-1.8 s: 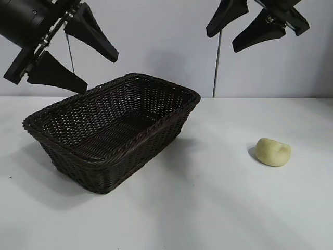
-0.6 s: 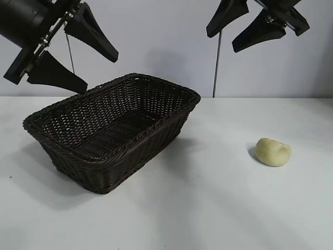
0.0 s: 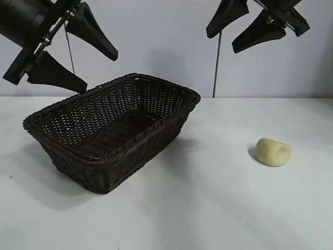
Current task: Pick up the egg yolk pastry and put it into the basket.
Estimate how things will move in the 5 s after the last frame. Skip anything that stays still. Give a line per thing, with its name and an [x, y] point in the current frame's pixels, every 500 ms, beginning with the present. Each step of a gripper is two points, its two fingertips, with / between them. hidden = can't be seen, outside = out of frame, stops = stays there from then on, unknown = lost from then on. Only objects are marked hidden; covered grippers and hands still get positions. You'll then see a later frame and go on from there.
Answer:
dark wicker basket: [111, 132] [111, 132] [111, 132] [111, 132] [111, 132] [121, 133] [116, 133] [119, 132] [131, 131] [142, 129] [146, 127]
robot's left gripper: [91, 85]/[112, 62] [30, 95]/[64, 81] [30, 142]/[64, 125] [39, 157]/[69, 139] [55, 179]/[81, 162] [69, 171]/[74, 168] [54, 164]/[59, 160] [64, 134]/[69, 132] [80, 126]/[85, 125] [82, 129]/[86, 128] [84, 134]/[88, 132]

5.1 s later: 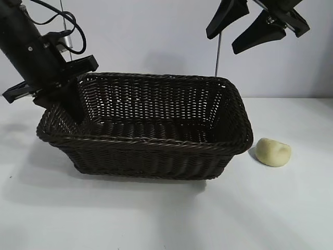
dark wicker basket: [146, 126] [146, 144] stops
robot's left gripper: [84, 138]/[89, 137] [85, 147]/[89, 146] [79, 147]/[100, 141] [74, 122]/[96, 114] [77, 91]/[100, 81] [95, 85]/[116, 70] [109, 71]/[128, 51] stops
robot's right gripper: [210, 35]/[227, 46] [210, 35]/[227, 46] [210, 35]/[227, 46] [210, 35]/[227, 46] [210, 35]/[227, 46] [210, 35]/[227, 46] [210, 35]/[227, 46] [210, 35]/[227, 46] [225, 52]/[247, 61] [267, 73]/[292, 80] [261, 125]/[284, 132]

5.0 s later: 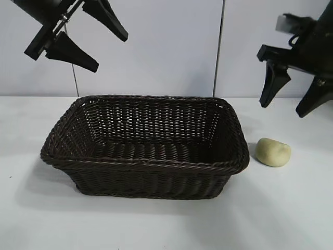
pale yellow egg yolk pastry: [273, 152] [273, 152] [276, 142] [283, 111] [273, 77] [239, 69] [212, 92] [184, 115] [169, 142] [166, 153] [166, 153]
robot's right gripper: [261, 125]/[284, 132] [260, 148]/[284, 154] [273, 145]/[275, 146] [286, 90]/[287, 91] [264, 68]/[266, 68] [206, 69]/[208, 70] [171, 91]/[173, 91] [170, 122]/[172, 123] [159, 120]/[182, 128] [161, 102]/[186, 112] [188, 51]/[211, 65]

